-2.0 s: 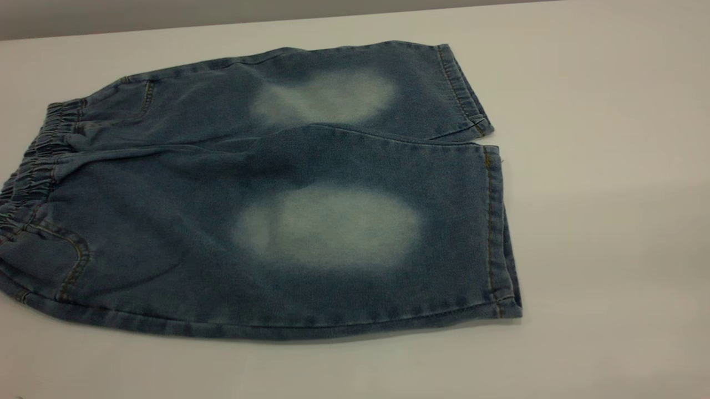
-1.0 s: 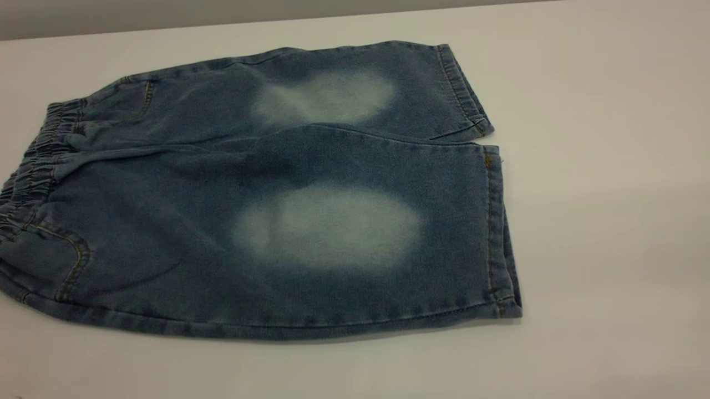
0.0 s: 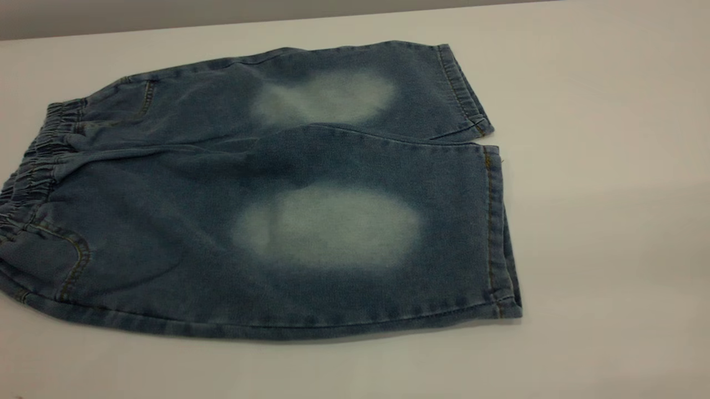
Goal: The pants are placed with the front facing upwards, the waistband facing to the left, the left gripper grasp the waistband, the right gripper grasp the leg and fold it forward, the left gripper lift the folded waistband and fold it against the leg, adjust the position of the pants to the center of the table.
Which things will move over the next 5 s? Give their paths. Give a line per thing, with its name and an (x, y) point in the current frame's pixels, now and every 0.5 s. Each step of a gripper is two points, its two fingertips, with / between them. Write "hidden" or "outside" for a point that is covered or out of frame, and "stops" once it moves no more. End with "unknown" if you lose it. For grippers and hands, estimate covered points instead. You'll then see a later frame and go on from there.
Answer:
robot's right gripper: outside outside outside outside (635, 154)/(669, 176) (584, 240)/(614, 260) (541, 284)/(565, 305) (518, 293)/(539, 319) (502, 267)/(519, 295) stops

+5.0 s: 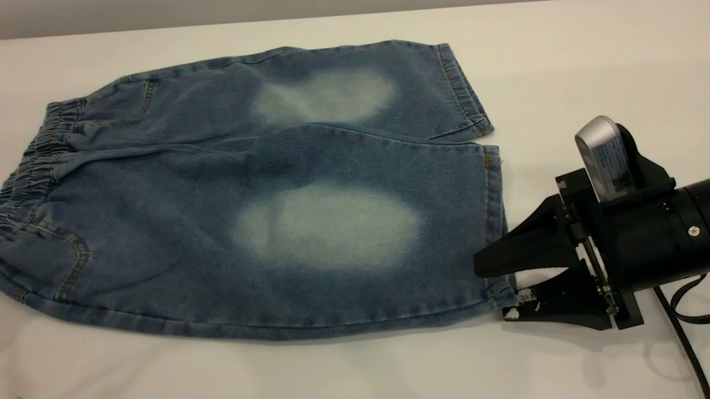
robot's left gripper: outside outside outside outside outside outside outside outside outside outside outside/(3, 272)
robot's right gripper: (499, 263)/(516, 291) (481, 274)/(499, 301) (485, 279)/(495, 293) (494, 286)/(495, 287) (490, 260)/(491, 261) (490, 260)/(490, 261) (490, 260)/(490, 261) (490, 262)/(491, 263) stops

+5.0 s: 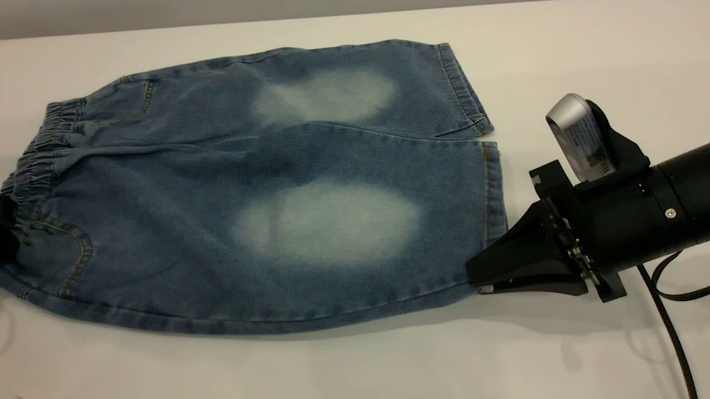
blue denim pants: (261, 190) (258, 186) (251, 180) (240, 167) (238, 143) (238, 120) (241, 95) (242, 79) (242, 67) (240, 63) (238, 62)
robot's left gripper: outside/(3, 272) outside outside outside outside outside outside outside outside (1, 31)/(11, 30) (6, 22)/(16, 22)
robot's right gripper: (491, 265)/(492, 266) (489, 262)/(489, 263) (486, 240)/(487, 242) (485, 185)/(486, 187) (468, 117)/(469, 118) (466, 67)/(467, 68) (470, 19)/(470, 20) outside outside outside outside

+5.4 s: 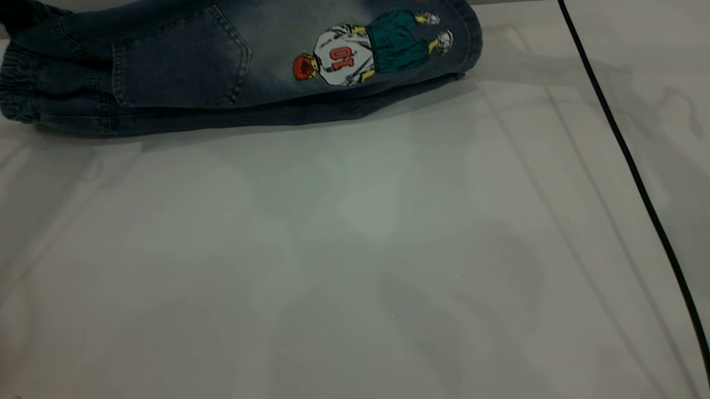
robot's left gripper: (6, 30)/(17, 31) (22, 35)/(32, 36) (32, 37)/(41, 38) (30, 32)/(39, 34) (17, 27)/(56, 34) outside/(41, 20) outside outside outside outside outside

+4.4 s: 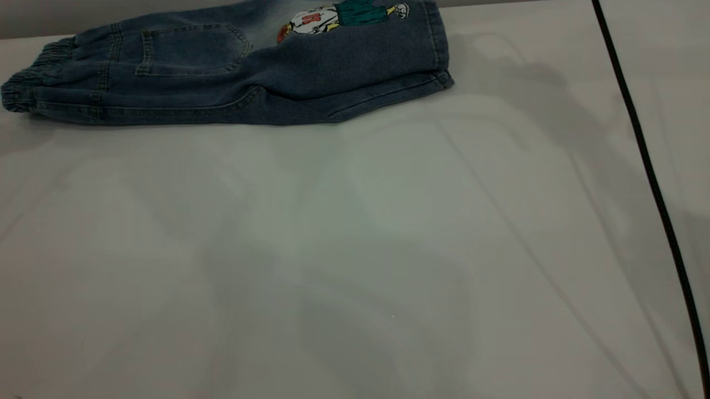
blue denim pants: (240, 64) (240, 64) (240, 64) (241, 64) (249, 63) (258, 62) (265, 62) (269, 63) (274, 64) (282, 72) (290, 79)
robot's left gripper: outside outside outside/(9, 88) (19, 116)/(49, 88) (31, 99)/(45, 85) (45, 94)/(48, 90) (55, 93)/(58, 89) (59, 93)/(63, 89) stops
robot's right gripper: outside outside outside outside outside (345, 6)/(376, 1) outside (320, 12)/(351, 4) (347, 58)/(372, 45) (371, 94)/(396, 82) outside

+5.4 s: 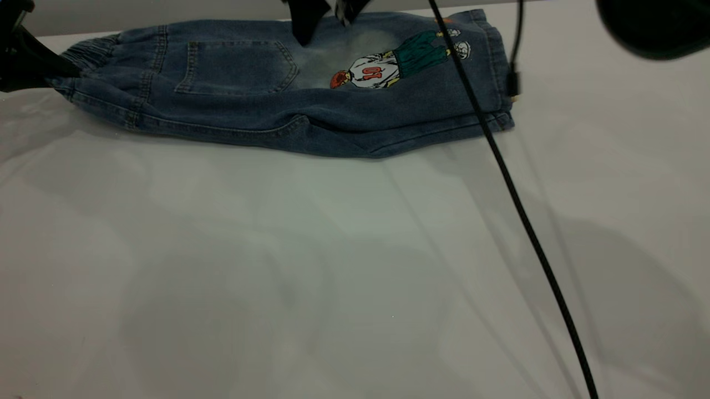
blue denim pants: (296, 85) (304, 85) (322, 83) (339, 78) (343, 78) (343, 78) (362, 78) (383, 78) (394, 79) (397, 79) (399, 81)
robot's left gripper: (65, 90)/(68, 86) (82, 86)/(85, 81) outside outside outside outside outside outside outside outside outside
robot's right gripper: (320, 15)/(349, 4) (340, 73)/(366, 59) (344, 78)/(370, 64) (349, 76)/(374, 61) (389, 3)/outside (457, 13)/(484, 3) (450, 51)/(477, 42) (450, 51)/(477, 43) (478, 7)/outside outside outside

